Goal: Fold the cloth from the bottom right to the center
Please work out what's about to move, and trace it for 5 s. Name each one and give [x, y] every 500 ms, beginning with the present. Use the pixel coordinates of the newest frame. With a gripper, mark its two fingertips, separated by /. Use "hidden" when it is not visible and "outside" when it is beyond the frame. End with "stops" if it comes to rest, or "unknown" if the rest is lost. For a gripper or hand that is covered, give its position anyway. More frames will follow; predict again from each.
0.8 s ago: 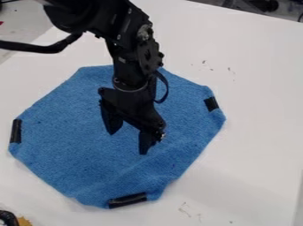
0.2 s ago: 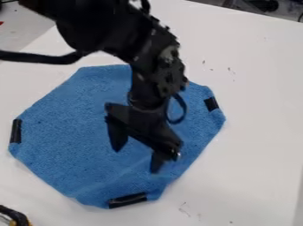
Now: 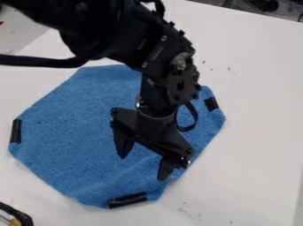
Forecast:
blue cloth with black tape: [116, 134] [116, 134] [116, 134] [116, 134] [116, 133] [116, 131] [116, 129] [117, 128] [117, 129] [118, 124] [118, 114]
black robot gripper: [123, 158]/[161, 180] [132, 192]/[171, 209] [138, 212]/[178, 224] [136, 211]/[179, 224] [132, 204]/[171, 220] [128, 197]/[165, 214] [132, 191]/[167, 203] [141, 181]/[165, 189] [149, 176]/[159, 180] [147, 149]/[156, 152] [139, 113]/[147, 117]

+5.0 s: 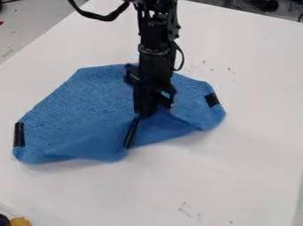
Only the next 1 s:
black robot gripper: [139, 113]/[147, 117] [134, 102]/[143, 107] [120, 90]/[137, 101]

